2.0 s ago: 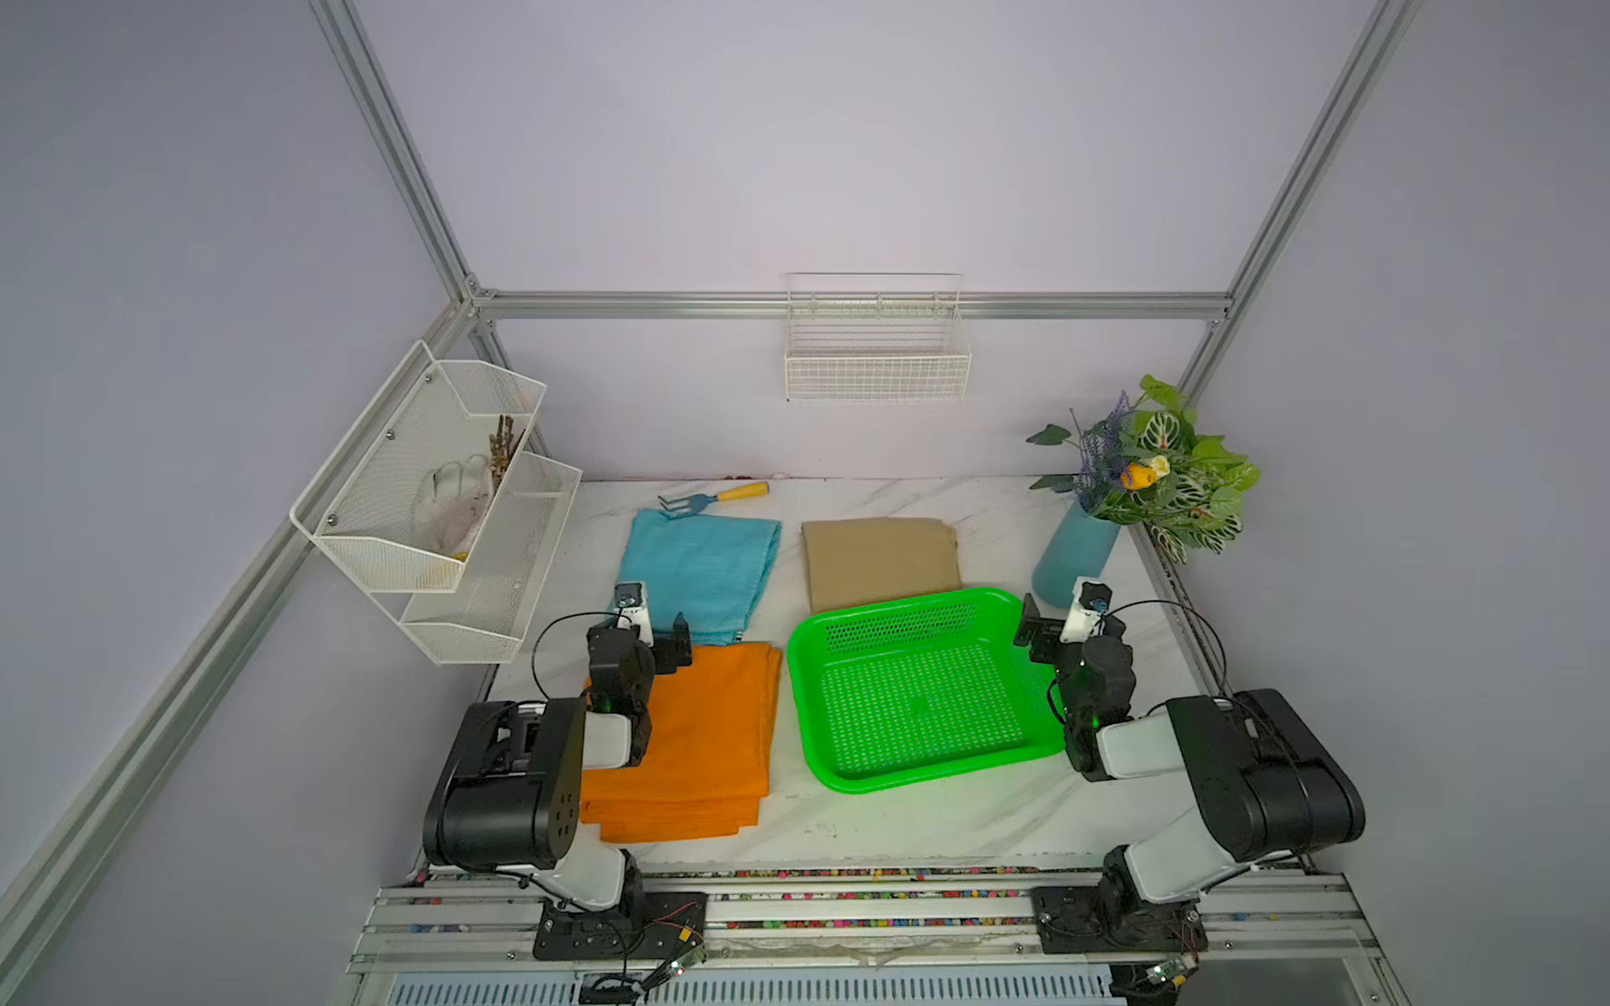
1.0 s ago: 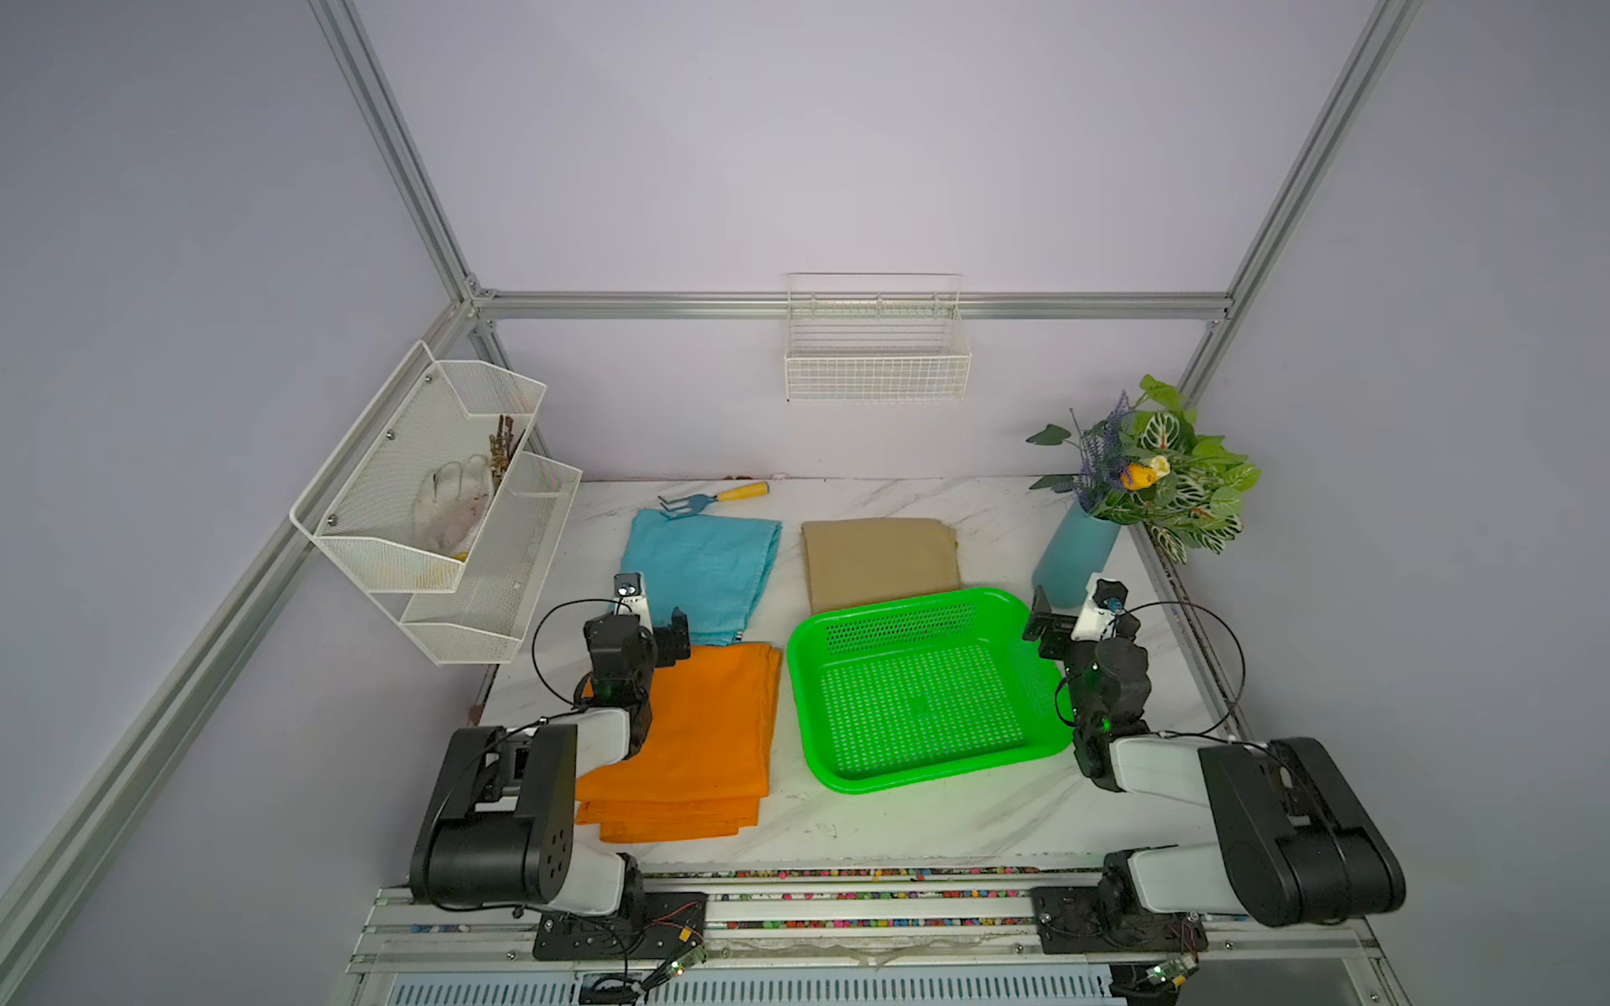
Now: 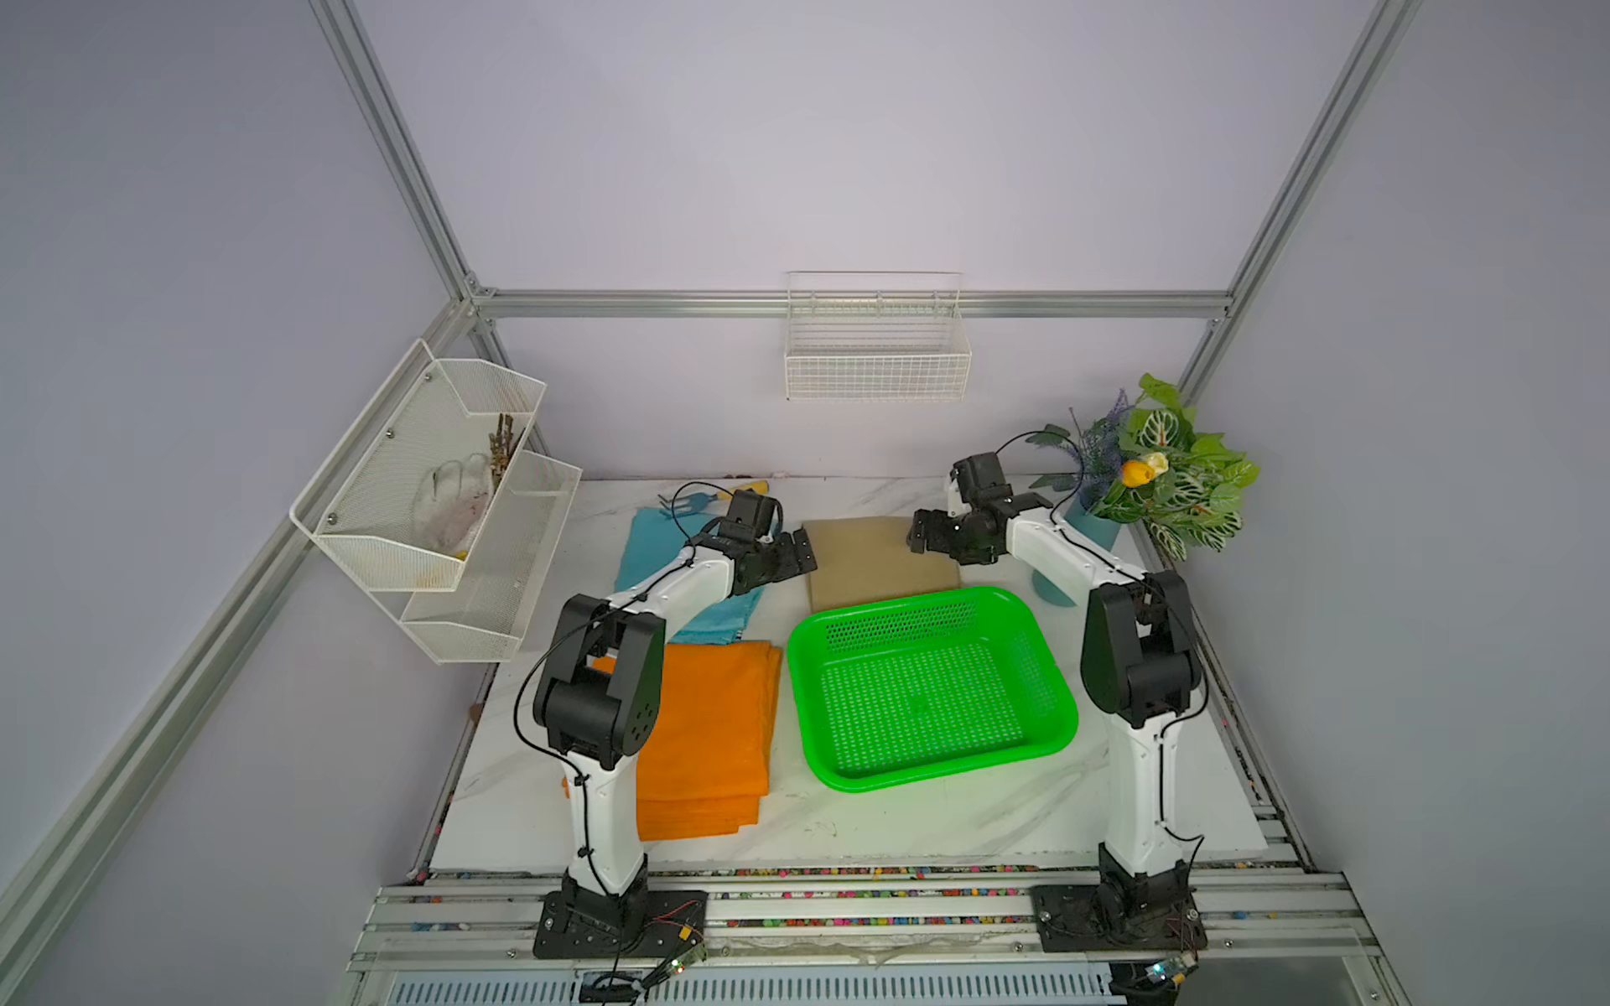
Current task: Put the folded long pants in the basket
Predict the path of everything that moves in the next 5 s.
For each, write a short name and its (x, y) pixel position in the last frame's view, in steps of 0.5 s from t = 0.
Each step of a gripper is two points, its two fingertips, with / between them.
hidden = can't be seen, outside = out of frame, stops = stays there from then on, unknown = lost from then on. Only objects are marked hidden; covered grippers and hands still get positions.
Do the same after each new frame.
folded tan pants: (881, 563) (881, 563) (881, 563) (881, 563) (883, 563) (880, 554) (875, 531) (873, 509) (910, 572) (922, 651) (921, 694)
robot's left gripper: (760, 573)/(810, 555) (778, 581)/(827, 563) (789, 584)/(830, 568) (828, 580)/(849, 572) (840, 573)/(844, 571) (842, 557)/(847, 554) (839, 510)/(845, 508) (826, 485)/(832, 483) (861, 555)/(867, 553) (871, 651)/(877, 650) (855, 688)/(862, 688)
robot's right gripper: (910, 540)/(956, 549) (934, 565)/(979, 579) (924, 563)/(967, 578) (915, 562)/(950, 576) (917, 568)/(921, 570) (909, 545)/(913, 547) (901, 509)/(906, 511) (898, 480)/(903, 481) (938, 536)/(944, 536) (970, 633)/(976, 634) (958, 651)/(964, 652)

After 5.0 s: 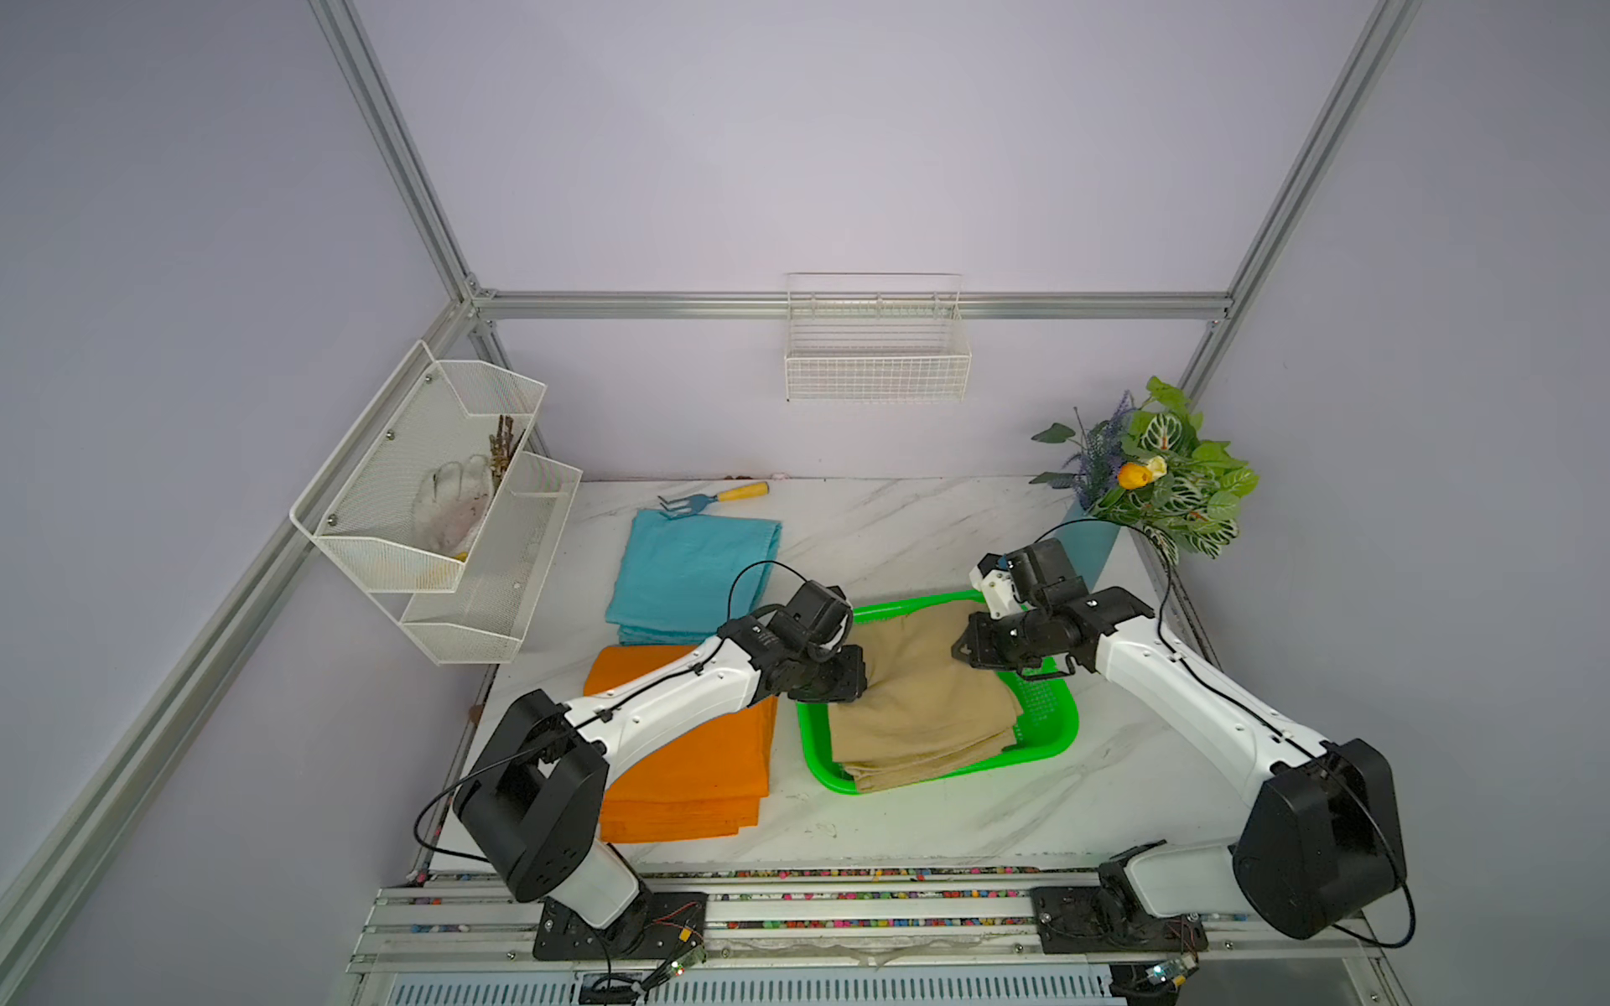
folded tan pants: (921, 694) (918, 692) (908, 692) (906, 689) (892, 665) (887, 614) (870, 606) stops
green plastic basket: (933, 689) (931, 679) (928, 679) (926, 677) (912, 655) (903, 608) (885, 601) stops
robot's left gripper: (855, 688)/(862, 687) (848, 679)/(865, 681) (797, 625)/(858, 630) (774, 684)/(813, 681) (789, 645)/(797, 643) (785, 584)/(804, 581) (751, 565)/(806, 556) (677, 542)/(733, 522) (638, 555)/(697, 540) (623, 582)/(681, 565) (635, 567)/(691, 553)
robot's right gripper: (958, 650)/(964, 651) (954, 652)/(976, 653) (981, 608)/(1033, 610) (1016, 645)/(1056, 651) (1009, 652)/(1020, 654) (976, 583)/(1008, 593) (952, 576)/(1007, 590) (920, 550)/(968, 553) (707, 579)/(740, 569) (710, 591)/(740, 588) (735, 580)/(768, 578)

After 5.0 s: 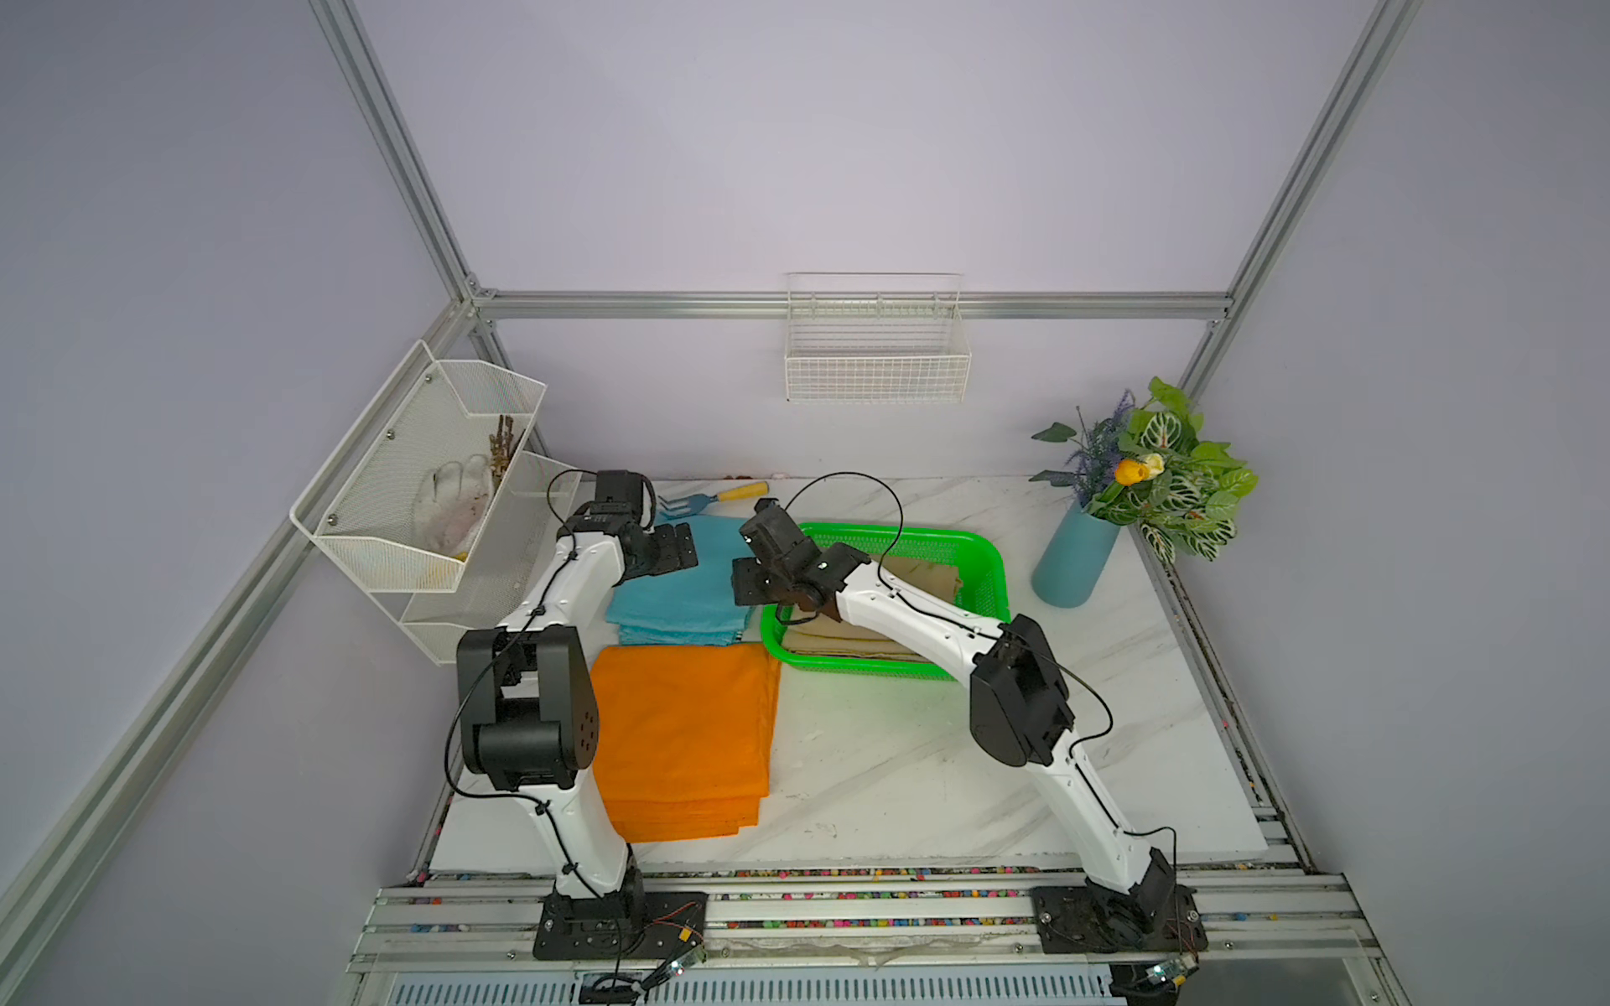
folded tan pants: (870, 606) (870, 606) (893, 604) (918, 601) stops
folded teal pants: (694, 576) (694, 576) (694, 576) (694, 576) (694, 576) (694, 576) (694, 576) (695, 576) (696, 576) (704, 560) (727, 513)
green plastic basket: (885, 601) (885, 601) (911, 596) (936, 591) stops
robot's left gripper: (634, 567)/(690, 553) (745, 633)/(762, 625) (787, 656)/(798, 652) (746, 628)/(766, 619) (670, 583)/(695, 571) (639, 577)/(666, 563) (620, 589)/(656, 570) (621, 596)/(655, 579) (657, 589)/(659, 588) (666, 575)/(668, 573) (696, 511)/(698, 509)
robot's right gripper: (735, 580)/(768, 578) (752, 551)/(787, 548) (806, 546)/(843, 540) (784, 559)/(818, 555) (721, 584)/(758, 584) (722, 592)/(765, 605) (716, 585)/(756, 600) (716, 586)/(755, 599) (726, 592)/(743, 598) (725, 577)/(730, 578) (732, 498)/(737, 499)

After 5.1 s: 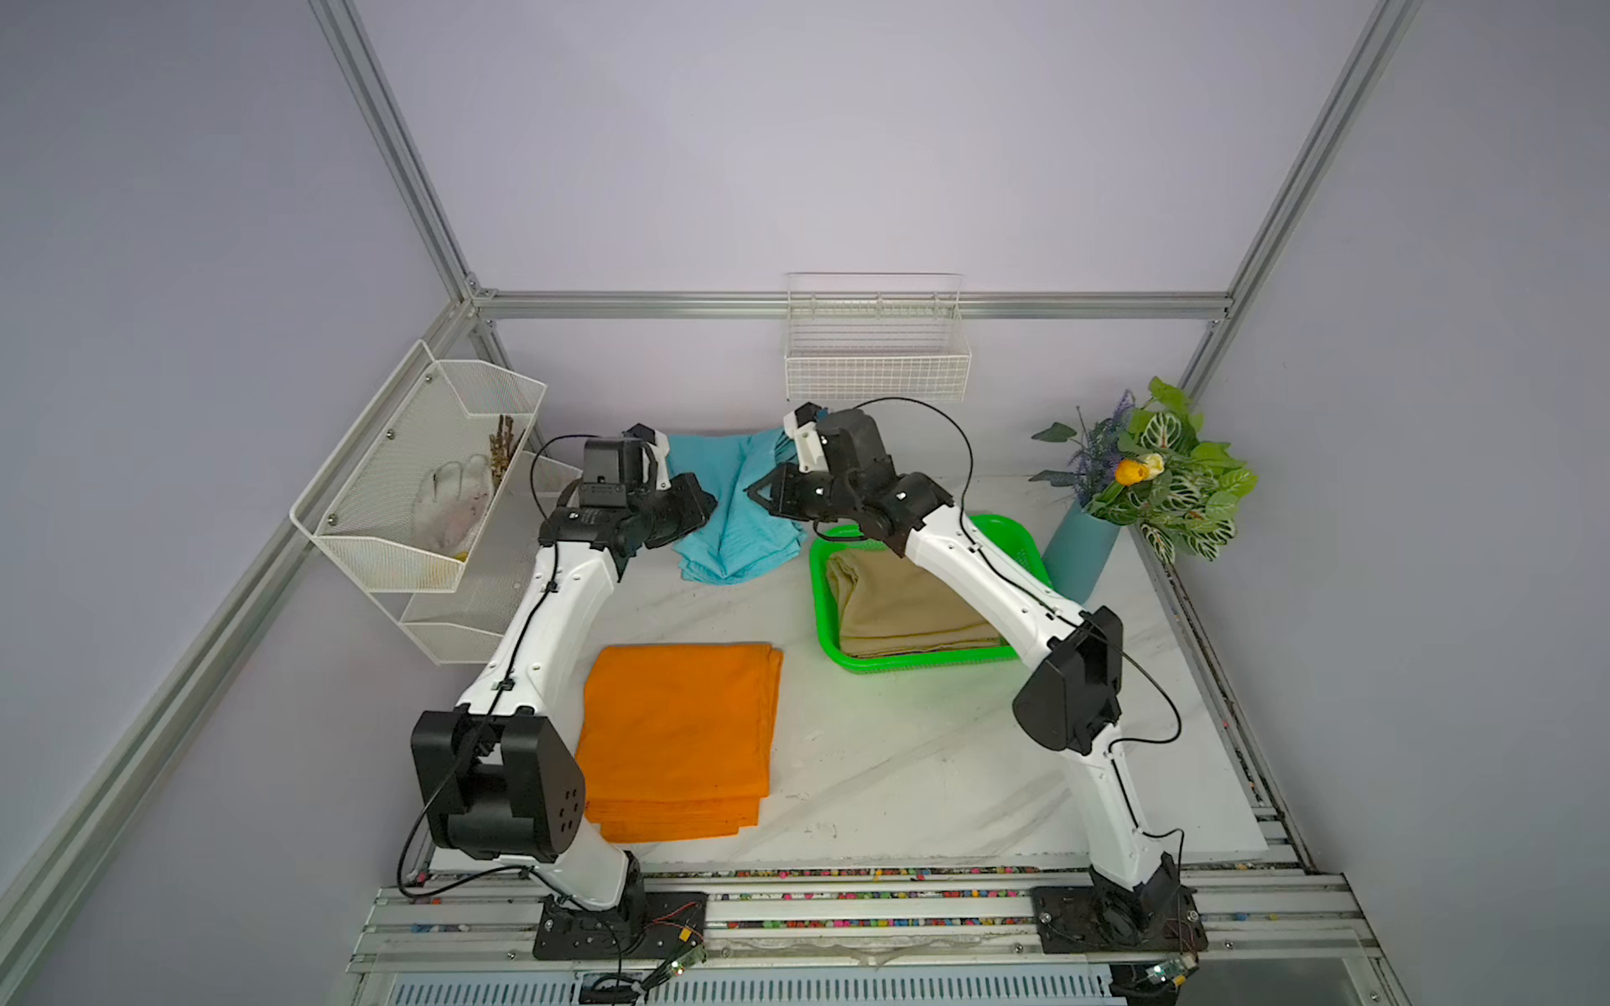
folded teal pants: (732, 503) (865, 554) (928, 591) stops
folded orange pants: (674, 739) (674, 739) (674, 739) (674, 739) (674, 739) (674, 739) (677, 729) (683, 697) (691, 667) (702, 651) (702, 651)
robot's left gripper: (713, 505)/(716, 504) (846, 562)/(850, 561) (893, 592)/(896, 591) (881, 619)/(884, 619) (879, 613)/(889, 612) (848, 558)/(905, 554) (723, 620)/(775, 609) (682, 729)/(730, 711) (707, 647)/(747, 625) (654, 612)/(700, 585) (631, 666)/(678, 637)
robot's right gripper: (750, 492)/(755, 493) (903, 541)/(909, 542) (972, 586)/(978, 587) (973, 608)/(979, 610) (976, 595)/(994, 598) (961, 531)/(1016, 540) (809, 588)/(857, 575) (737, 651)/(781, 636) (737, 634)/(782, 623) (731, 622)/(777, 617) (745, 644)/(794, 642)

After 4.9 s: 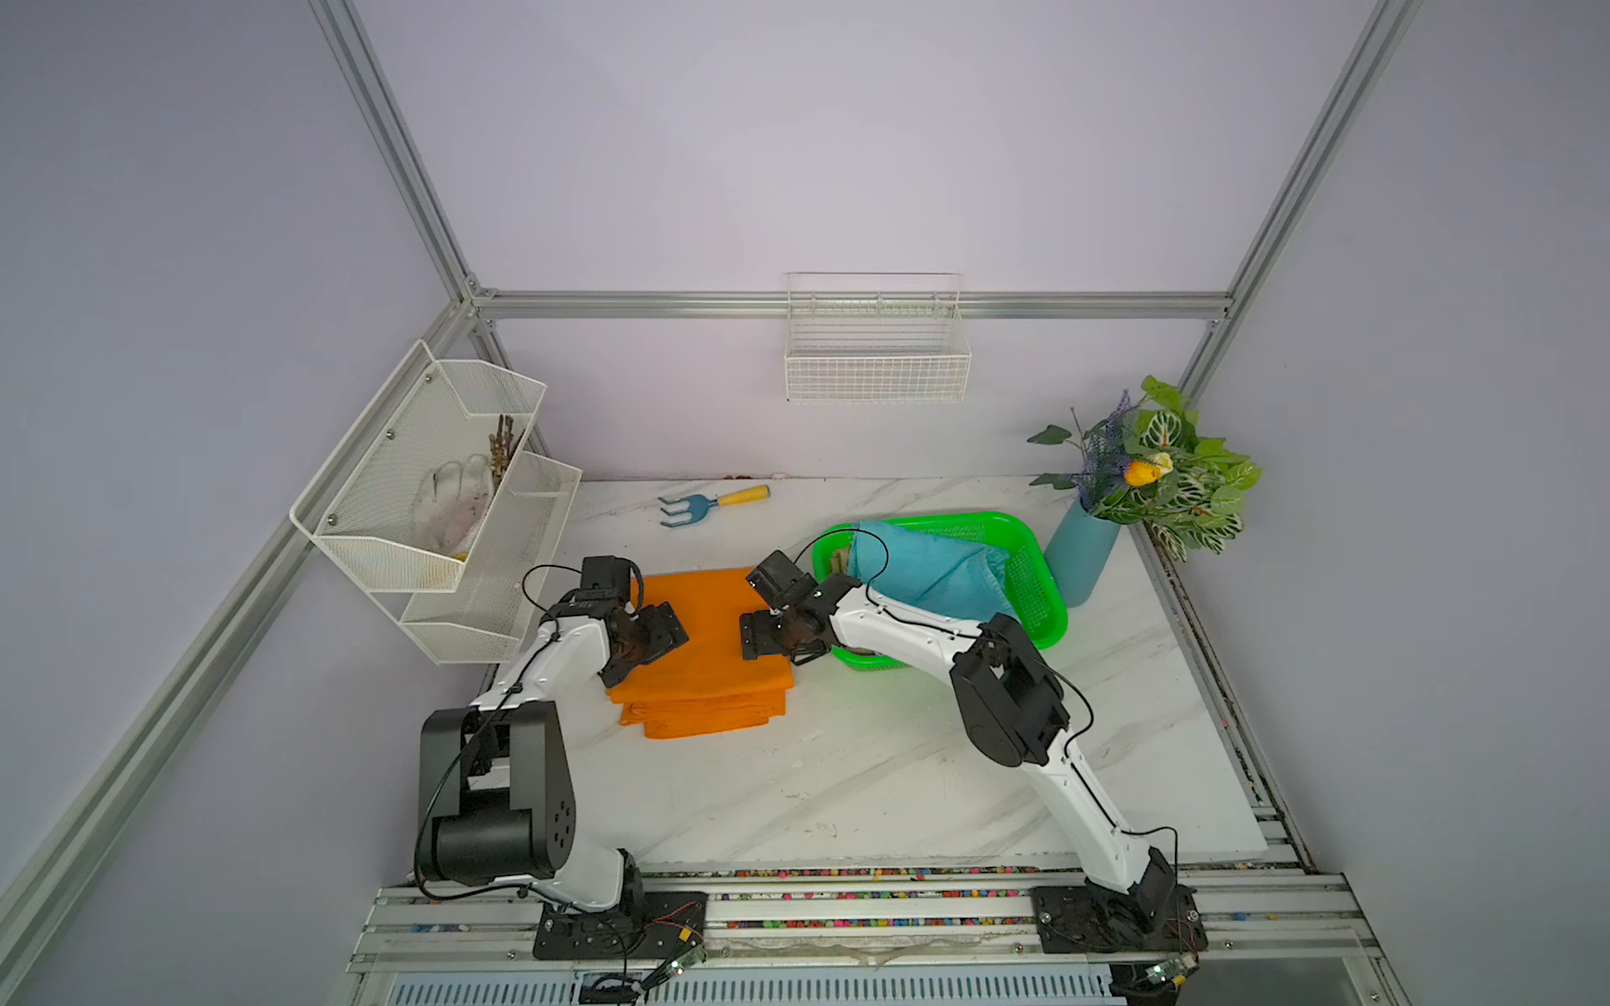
folded orange pants: (702, 651) (702, 651) (702, 651) (702, 651) (716, 634) (771, 560) (885, 571) (931, 583) stops
robot's left gripper: (632, 665)/(678, 635) (622, 668)/(669, 637) (600, 677)/(642, 644) (647, 666)/(667, 648) (666, 642)/(671, 638) (708, 548)/(715, 544) (851, 551)/(859, 548) (883, 570)/(890, 568) (859, 586)/(891, 576) (737, 520)/(793, 515) (611, 642)/(674, 639)
robot's right gripper: (746, 644)/(794, 641) (751, 642)/(762, 642) (753, 640)/(760, 640) (752, 640)/(760, 640) (736, 618)/(744, 618) (785, 532)/(792, 532) (937, 536)/(946, 536) (983, 580)/(992, 581) (982, 564)/(1029, 574) (1030, 575)/(1085, 579) (1043, 647)/(1100, 657)

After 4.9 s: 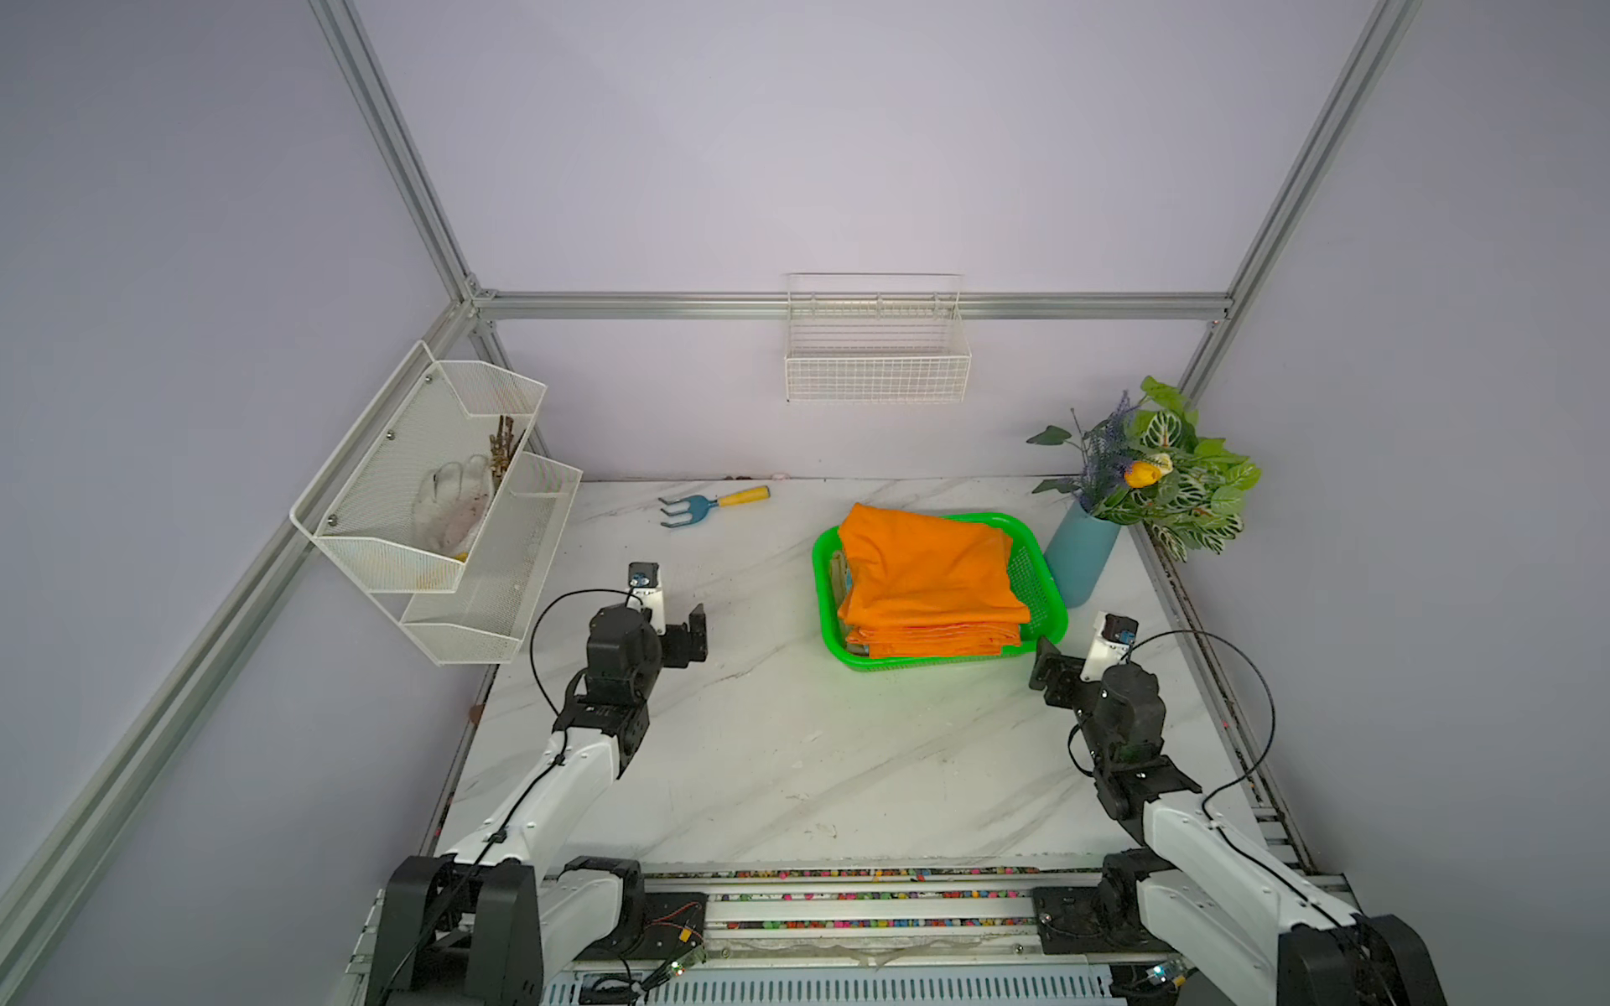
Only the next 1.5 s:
robot's left gripper: (636, 605)/(700, 609) (600, 625)/(661, 619) (585, 625)/(648, 618) (622, 630)/(681, 628)
robot's right gripper: (1043, 639)/(1100, 649) (1035, 607)/(1097, 618) stops

